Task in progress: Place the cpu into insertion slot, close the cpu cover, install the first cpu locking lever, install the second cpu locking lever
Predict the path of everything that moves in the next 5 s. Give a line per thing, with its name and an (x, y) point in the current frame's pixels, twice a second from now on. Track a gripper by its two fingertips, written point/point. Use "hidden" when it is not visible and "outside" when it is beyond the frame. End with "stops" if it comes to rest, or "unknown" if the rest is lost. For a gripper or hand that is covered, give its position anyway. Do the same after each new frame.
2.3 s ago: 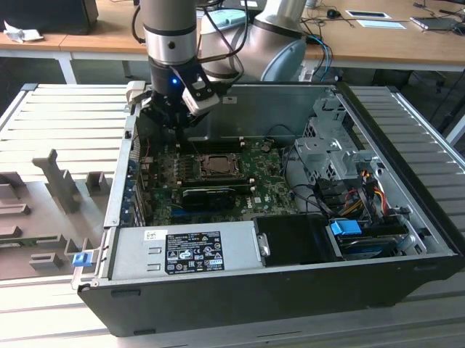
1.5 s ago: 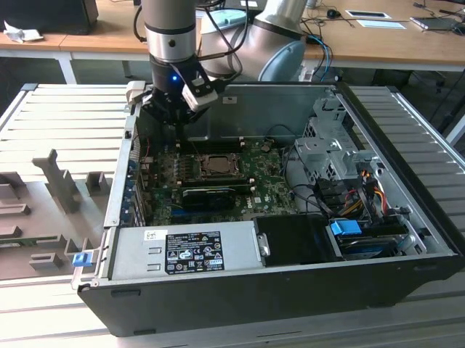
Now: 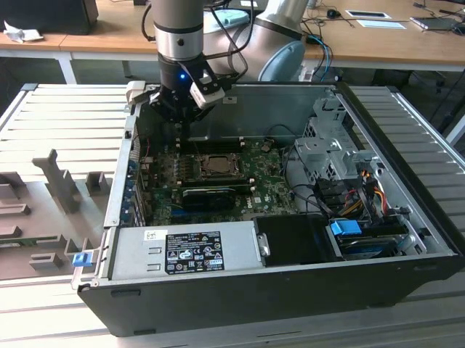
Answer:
first metal CPU locking lever: (197, 149) (198, 149) (199, 148) (201, 148) (204, 148) (207, 148) (210, 148) (213, 149) stops
gripper: (187, 142)/(186, 142) (190, 142)/(189, 142) (191, 142)/(191, 142) (197, 143)/(196, 143) (203, 143)/(203, 143) (212, 143)/(212, 143) (215, 139)/(214, 139) (215, 142)/(215, 142) (216, 147)/(215, 147) stops

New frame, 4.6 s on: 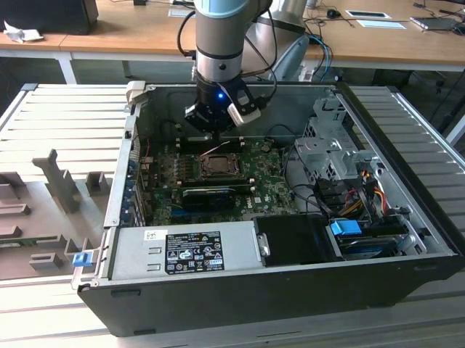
gripper: (216, 148)/(216, 148) (217, 149)/(216, 149) (219, 150)/(219, 150) (222, 152)/(221, 152) (225, 155)/(224, 155) (227, 156)/(226, 156) stops

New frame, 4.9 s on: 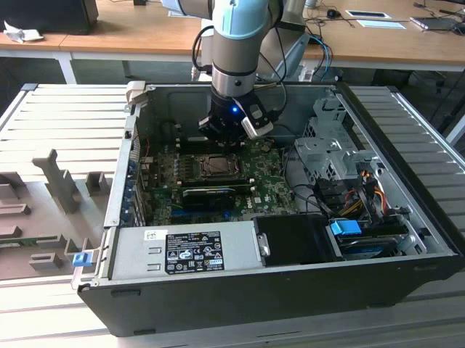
gripper: (227, 158)/(227, 158) (227, 155)/(227, 155) (227, 154)/(227, 154) (228, 156)/(227, 156) (228, 158)/(228, 158) (229, 162)/(229, 162) (230, 152)/(229, 152) (230, 148)/(230, 148) (231, 154)/(231, 154) (232, 158)/(232, 158) (233, 162)/(233, 162)

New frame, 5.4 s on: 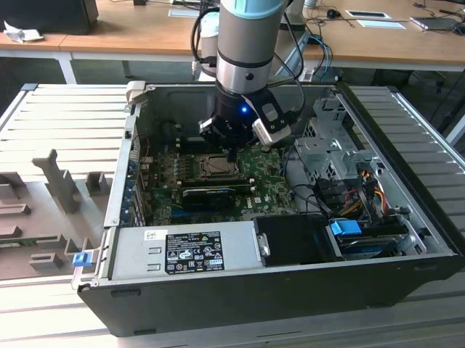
gripper: (234, 165)/(233, 165) (232, 161)/(231, 161) (231, 163)/(230, 163) (230, 165)/(230, 165) (230, 170)/(230, 170) (231, 173)/(230, 173) (231, 174)/(231, 174) (229, 175)/(228, 175) (225, 176)/(225, 176) (223, 176)/(223, 176) (214, 176)/(214, 177)

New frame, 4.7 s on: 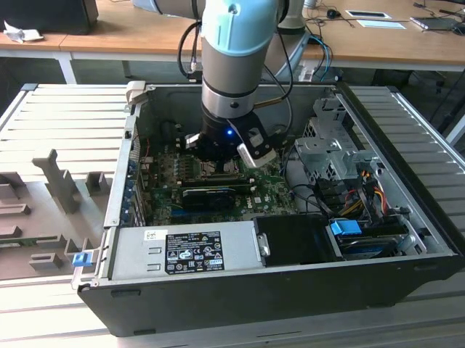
gripper: (221, 176)/(220, 176) (212, 177)/(211, 177) (208, 180)/(208, 180) (206, 182)/(206, 182) stops

